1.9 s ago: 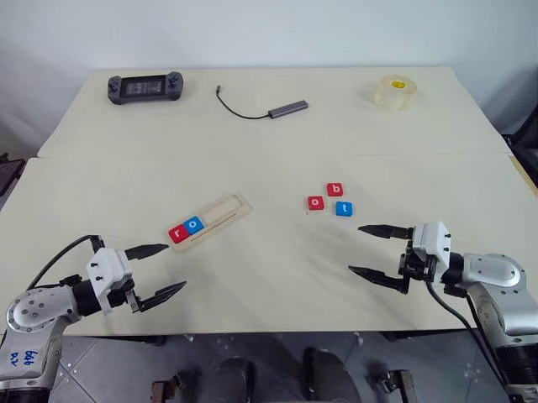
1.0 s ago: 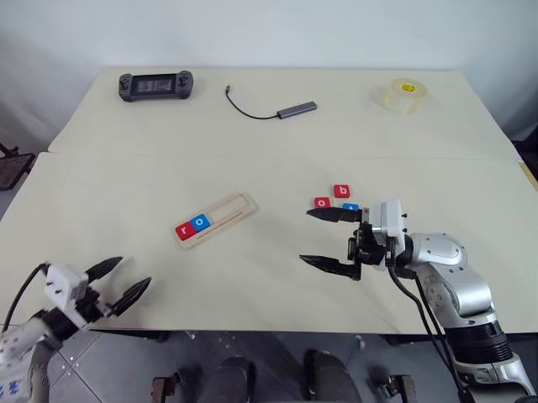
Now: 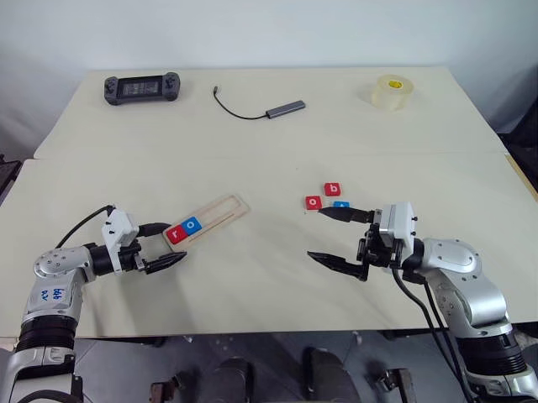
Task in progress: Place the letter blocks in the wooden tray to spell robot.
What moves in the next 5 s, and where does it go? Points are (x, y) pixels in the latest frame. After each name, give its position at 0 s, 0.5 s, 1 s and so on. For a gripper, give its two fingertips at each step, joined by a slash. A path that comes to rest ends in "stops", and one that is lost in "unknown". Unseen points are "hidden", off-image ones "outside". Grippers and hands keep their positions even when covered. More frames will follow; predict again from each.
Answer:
wooden tray: (206, 222) (240, 236) (274, 250) (295, 257) (293, 256) (291, 256) stops
red letter r block: (176, 234) (208, 242) (241, 249) (261, 252) (260, 251) (257, 251) stops
blue letter o block: (191, 226) (224, 237) (258, 248) (279, 253) (277, 253) (274, 253) stops
red letter b block: (332, 189) (335, 189) (337, 190) (340, 191) (337, 191) (335, 190) (334, 189) (332, 189) (331, 186) (346, 177) (360, 235)
left gripper: (171, 225)/(187, 252) (206, 231)/(215, 260) (241, 237)/(243, 268) (251, 239)/(250, 275) (198, 245)/(203, 283) (183, 245)/(200, 278) (186, 239)/(205, 270) (191, 237)/(211, 269) (197, 236)/(217, 269) (213, 230)/(231, 266) (235, 234)/(247, 273)
right gripper: (318, 211)/(307, 252) (347, 224)/(332, 263) (377, 237)/(357, 273) (406, 248)/(382, 281) (446, 251)/(414, 277) (373, 181)/(345, 199) (351, 182)/(325, 205) (345, 185)/(321, 197) (338, 183)/(324, 189) (353, 175)/(341, 185) (370, 231)/(355, 243)

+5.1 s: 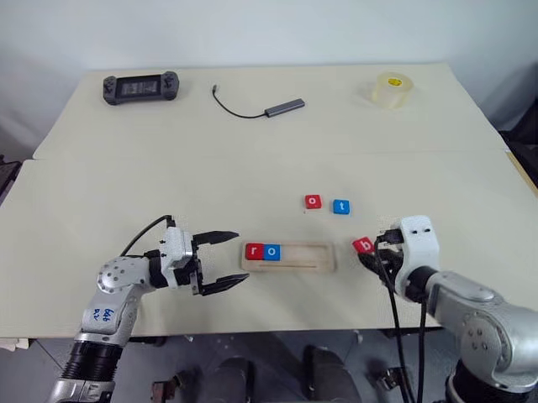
red letter b block: (363, 246) (366, 249) (363, 249) (356, 245) (322, 243) (290, 253) stops
left gripper: (240, 234)/(250, 275) (234, 237)/(244, 276) (230, 235)/(241, 275) (227, 239)/(238, 282) (223, 243)/(235, 285) (220, 246)/(235, 286) (217, 239)/(232, 277) (214, 232)/(230, 268) (212, 228)/(228, 263) stops
right gripper: (373, 243)/(358, 254) (383, 241)/(353, 259) (373, 227)/(371, 264) (358, 236)/(361, 254) (324, 233)/(326, 253) (294, 243)/(293, 263) (338, 232)/(327, 253) (383, 221)/(361, 244) (399, 201)/(372, 224) (370, 198)/(345, 218) (341, 195)/(319, 212)

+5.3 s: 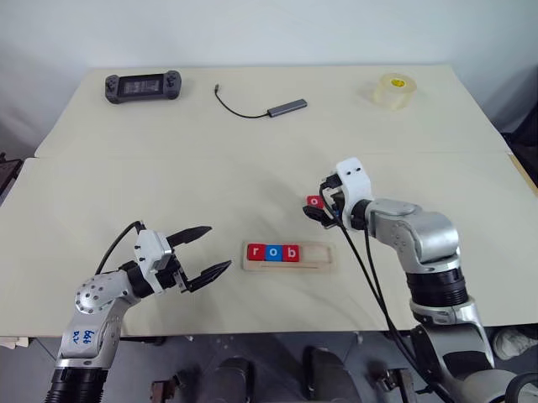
red letter o block: (314, 202) (333, 209) (359, 217) (377, 242) (376, 247) (375, 252) (336, 251) (309, 249) (309, 250) (308, 252) (306, 255)
left gripper: (212, 228)/(232, 261) (218, 228)/(236, 262) (225, 228)/(242, 263) (230, 231)/(244, 267) (230, 234)/(242, 272) (230, 238)/(240, 278) (230, 238)/(241, 278) (230, 237)/(242, 278) stops
right gripper: (324, 193)/(303, 208) (341, 203)/(322, 214) (366, 214)/(351, 222) (382, 237)/(370, 249) (377, 239)/(372, 257) (373, 241)/(373, 265) (336, 242)/(335, 261) (310, 239)/(308, 256) (314, 236)/(312, 250) (317, 233)/(315, 244) (311, 241)/(311, 244)

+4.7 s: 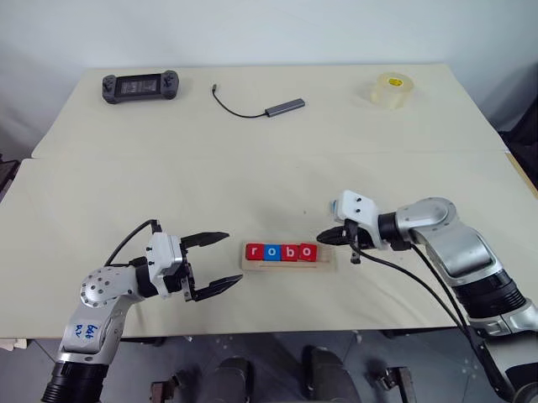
blue letter t block: (340, 207) hidden (350, 209) (341, 207) (344, 208) (342, 208) (373, 222) (374, 248) (373, 255) (369, 254) (342, 248)
left gripper: (230, 235)/(243, 275) (229, 233)/(243, 274) (229, 230)/(241, 269) (231, 224)/(242, 262) (230, 228)/(242, 265) (227, 231)/(241, 269) (234, 232)/(249, 269) (241, 228)/(253, 266) (240, 230)/(251, 269) (241, 234)/(251, 276) (240, 235)/(252, 276)
right gripper: (317, 237)/(317, 239) (307, 243)/(307, 247) (365, 234)/(358, 247) (436, 243)/(402, 261) (363, 195)/(333, 207) (349, 199)/(331, 209) (379, 217)/(363, 225) (377, 238)/(349, 247) (379, 234)/(364, 264) (366, 236)/(365, 265) (343, 238)/(341, 259)

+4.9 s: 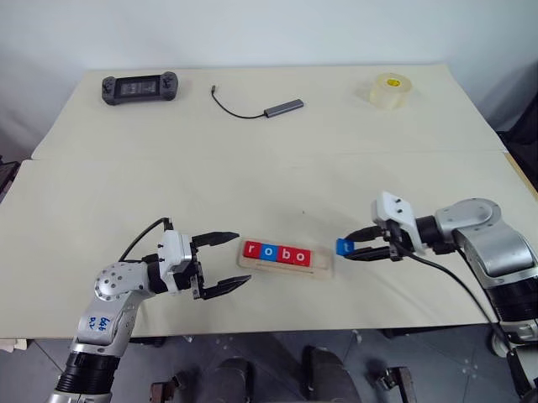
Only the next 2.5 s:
blue letter t block: (345, 247) (334, 254) (323, 260) (321, 259) (323, 263) (324, 264)
right gripper: (346, 238)/(344, 257) (334, 241)/(331, 266) (323, 244)/(319, 275) (338, 243)/(335, 259) (321, 248)/(321, 250) (333, 232)/(331, 238)

